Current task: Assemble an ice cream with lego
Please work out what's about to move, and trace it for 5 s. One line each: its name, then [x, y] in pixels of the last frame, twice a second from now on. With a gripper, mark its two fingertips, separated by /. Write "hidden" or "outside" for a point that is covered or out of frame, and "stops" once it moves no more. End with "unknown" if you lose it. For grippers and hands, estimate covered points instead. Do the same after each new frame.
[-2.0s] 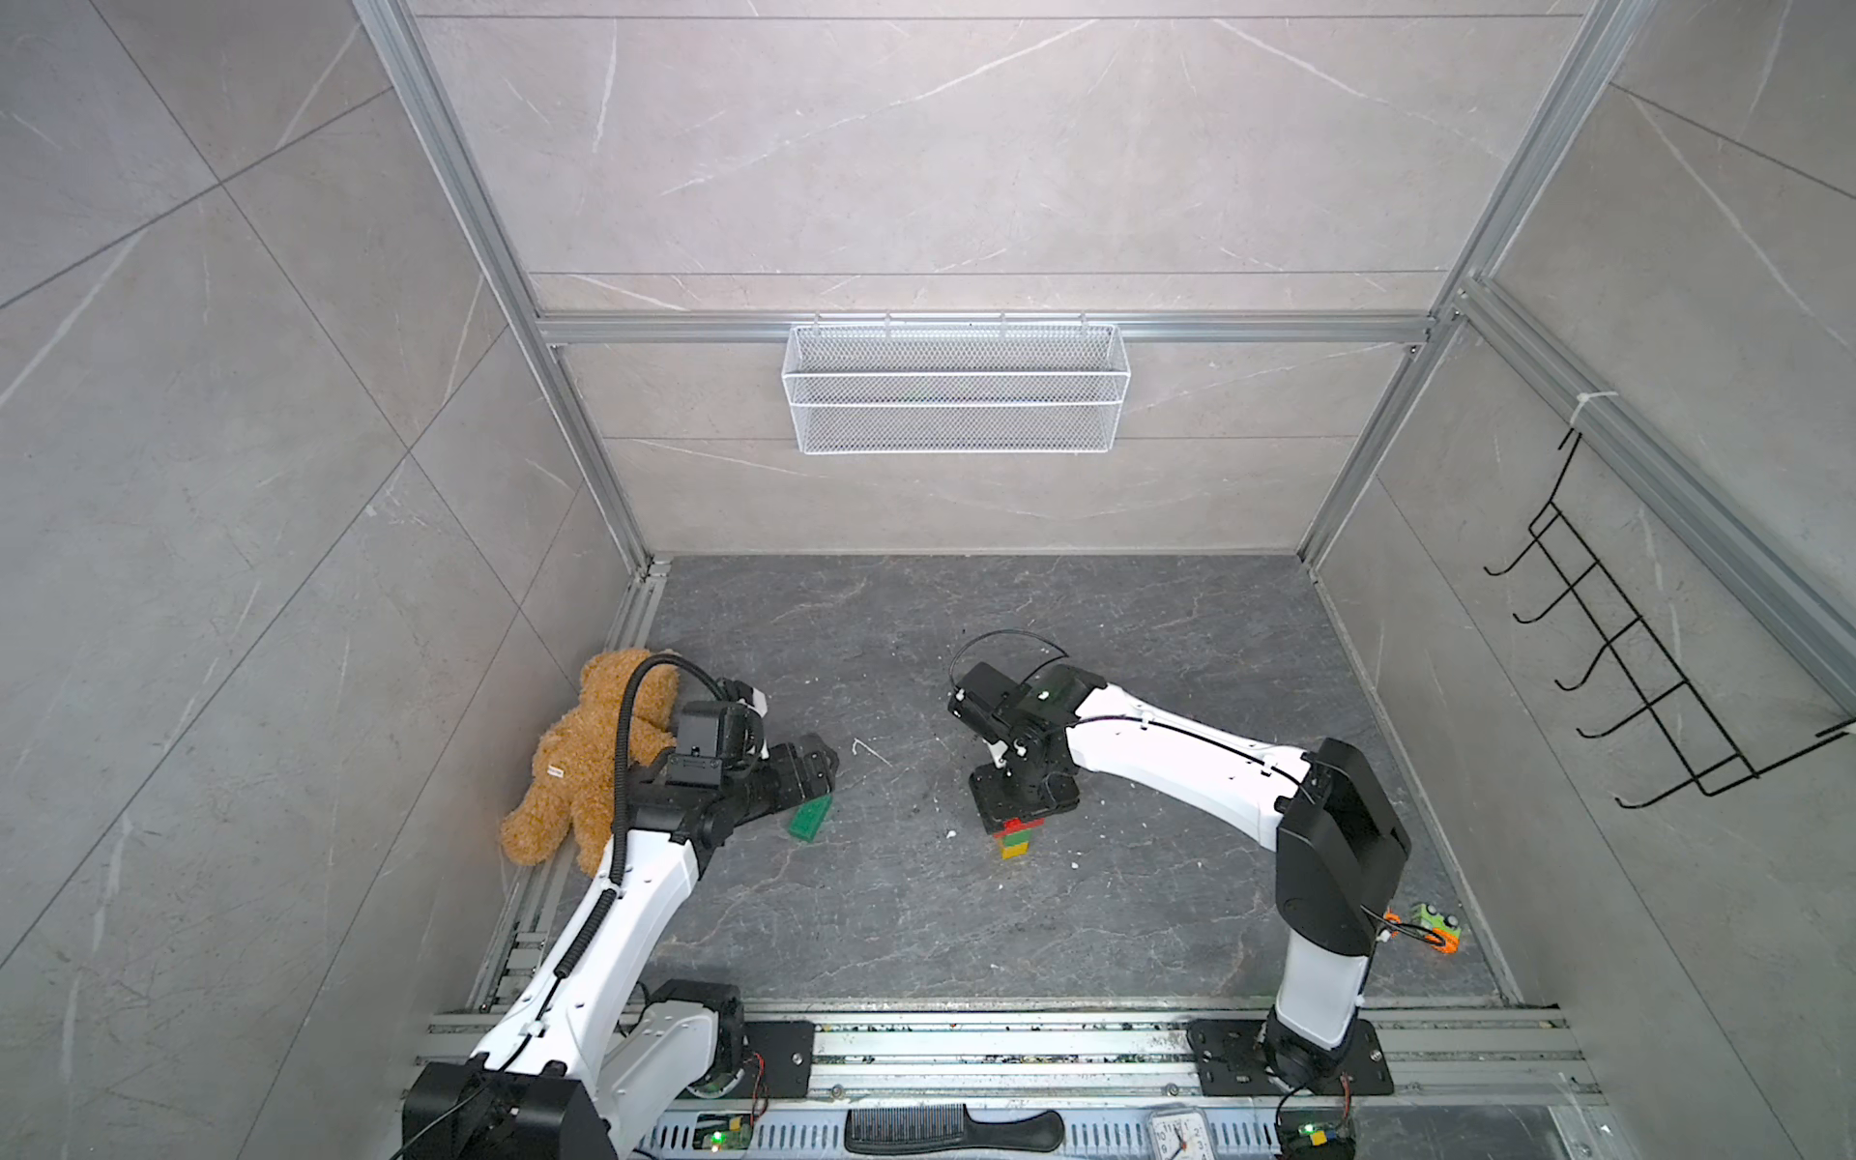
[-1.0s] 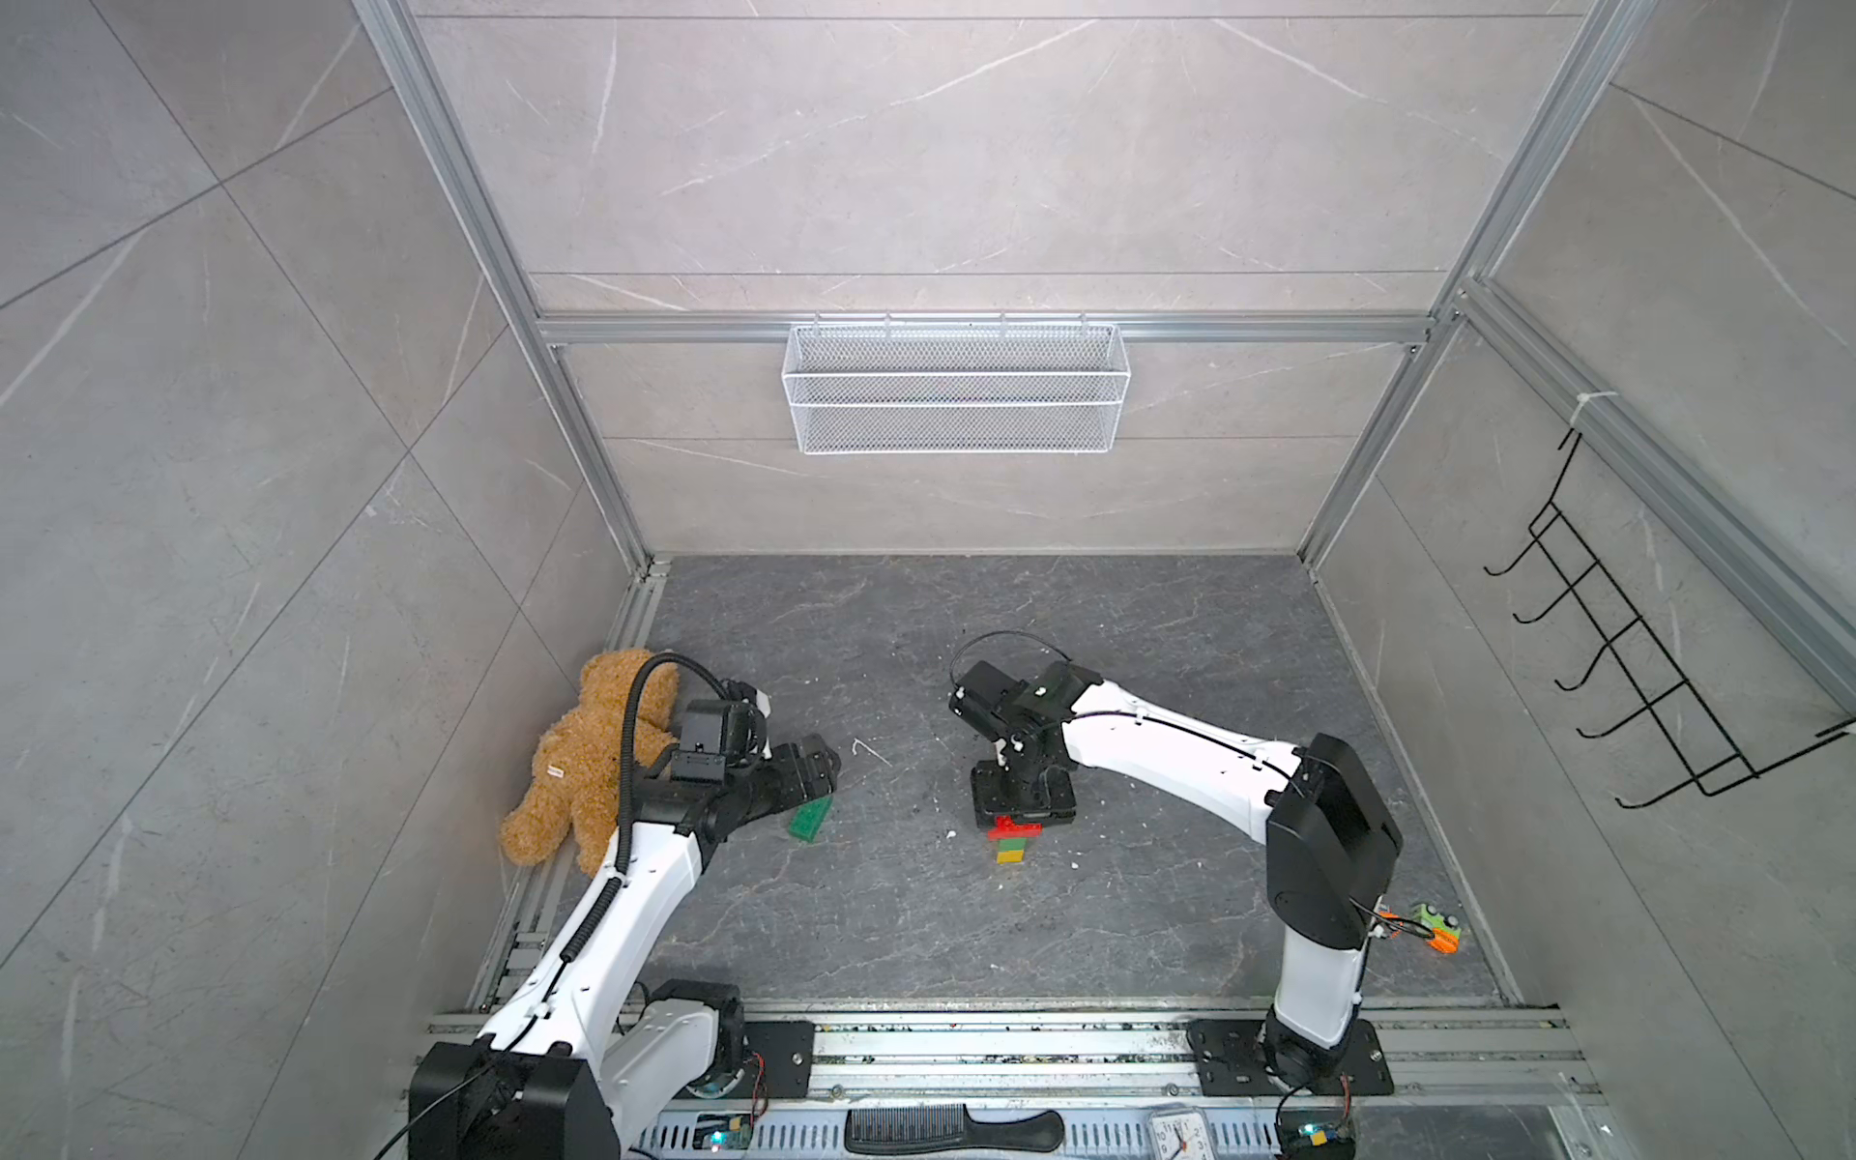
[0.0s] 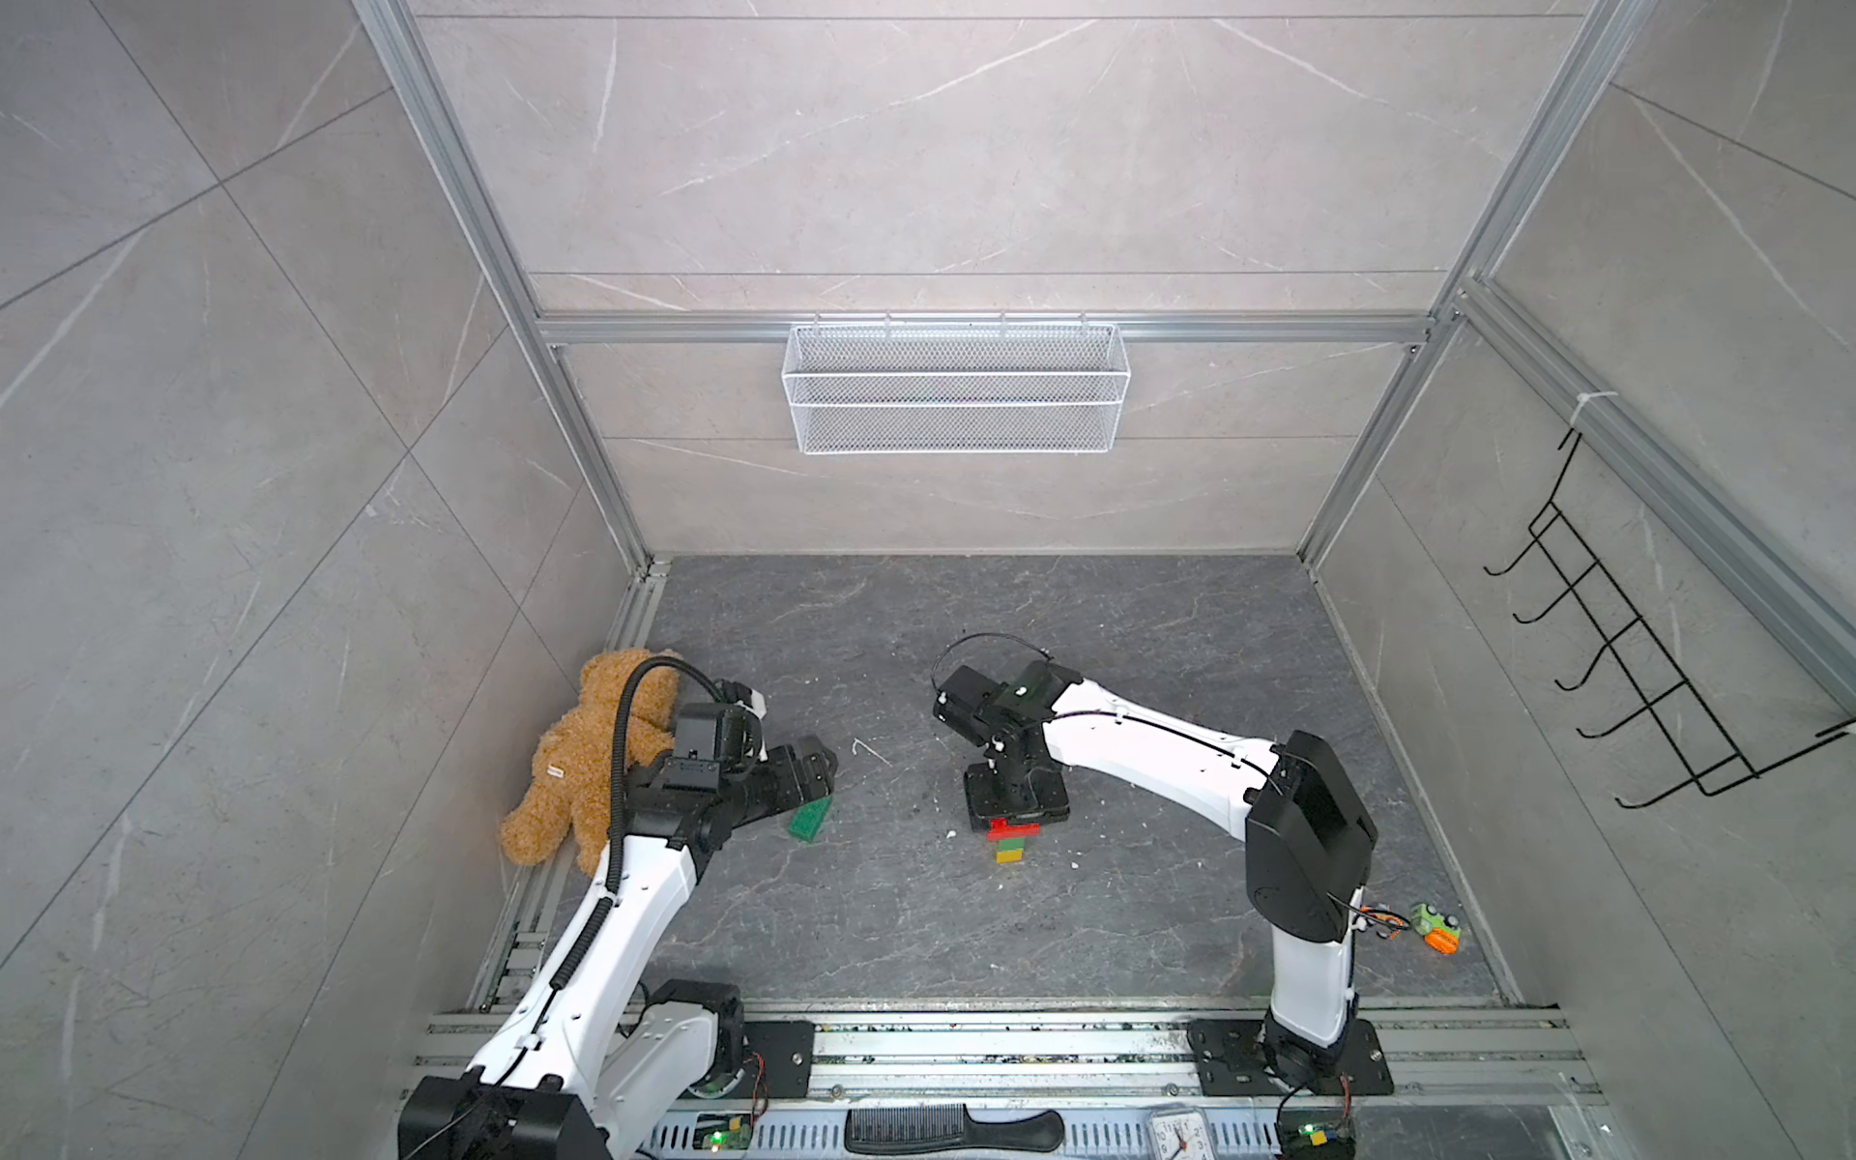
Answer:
dark green lego brick: [809, 815] [809, 815] [809, 815] [809, 815] [814, 824] [821, 838] [821, 841] [821, 841] [821, 840] [823, 838] [876, 832]
robot's left gripper: [769, 785]/[835, 761] [766, 786]/[832, 761] [759, 801]/[813, 772] [784, 793]/[828, 767] [823, 805]/[867, 780] [809, 798]/[868, 773] [787, 838]/[858, 825] [789, 848]/[855, 834] [797, 850]/[854, 839] [802, 847]/[851, 838] [891, 797]/[946, 788]
robot's right gripper: [985, 830]/[1036, 823] [988, 837]/[1048, 828] [982, 805]/[1046, 798] [1000, 786]/[1067, 778] [1000, 788]/[1067, 779] [1000, 785]/[1068, 774] [1059, 774]/[1128, 773] [1070, 780]/[1138, 782] [1069, 778]/[1137, 780] [1069, 779]/[1136, 781] [1108, 799]/[1172, 814]

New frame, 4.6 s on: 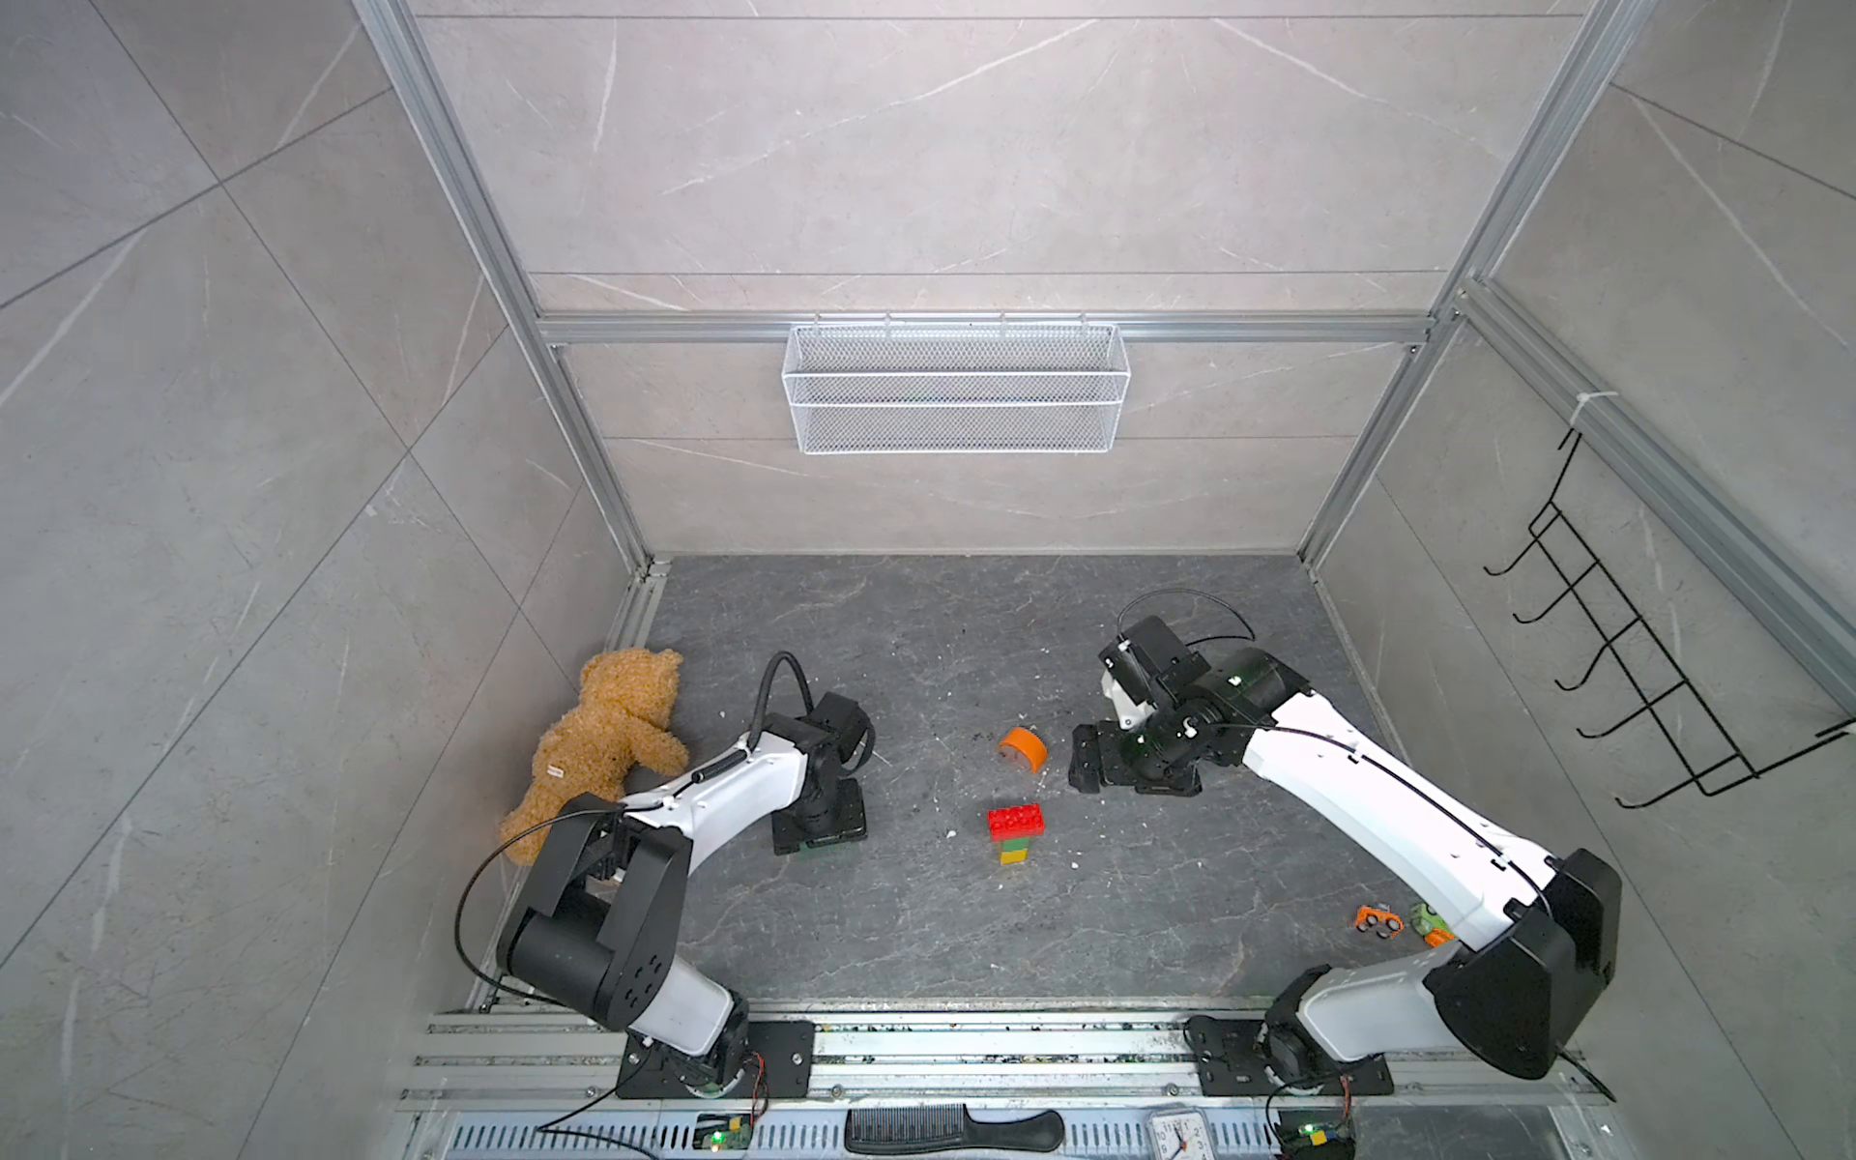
dark green lego brick: [824, 838] [889, 830] [955, 823] [1021, 815] stops
robot's left gripper: [804, 845]/[853, 836] [921, 797]/[977, 789] [996, 803]/[1052, 793] [992, 822]/[1046, 814] stops
robot's right gripper: [1072, 779]/[1139, 782] [1116, 796]/[1179, 813] [1127, 784]/[1184, 805] [1125, 782]/[1181, 803] [1115, 788]/[1168, 810] stops

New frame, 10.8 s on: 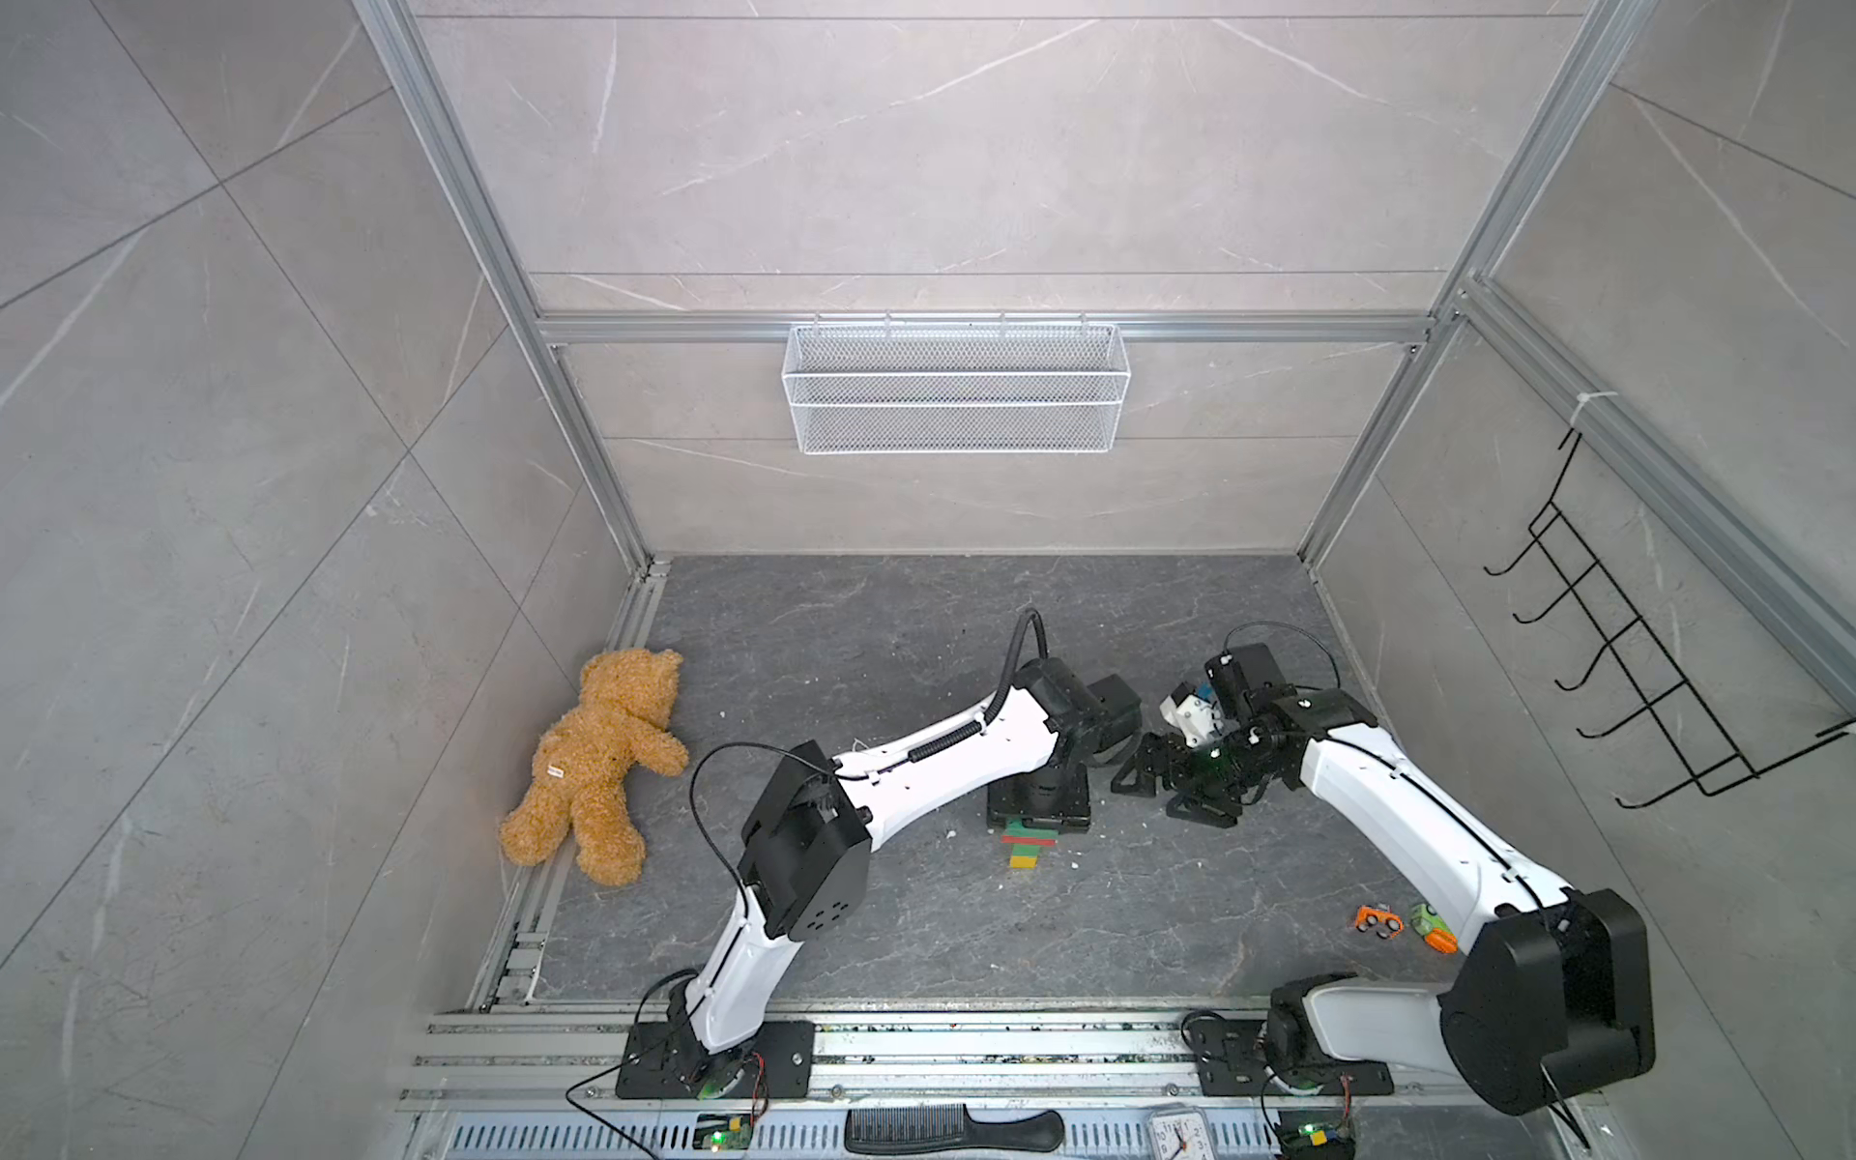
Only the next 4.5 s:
robot's left gripper: [1005, 832]/[1058, 836] [1002, 836]/[1056, 839] [1006, 832]/[1060, 833] [1006, 828]/[1059, 830] [1006, 827]/[1059, 829] [996, 826]/[1053, 829] [989, 820]/[1052, 823] [997, 794]/[1070, 795] [910, 748]/[985, 729] [832, 779]/[900, 747]
robot's right gripper: [1113, 788]/[1165, 810] [1113, 788]/[1165, 811] [1112, 788]/[1165, 811] [1112, 788]/[1165, 811] [1112, 788]/[1165, 811] [1112, 788]/[1165, 811] [1112, 788]/[1165, 811] [1112, 779]/[1169, 800] [1077, 708]/[1133, 709] [1010, 732]/[1051, 709]

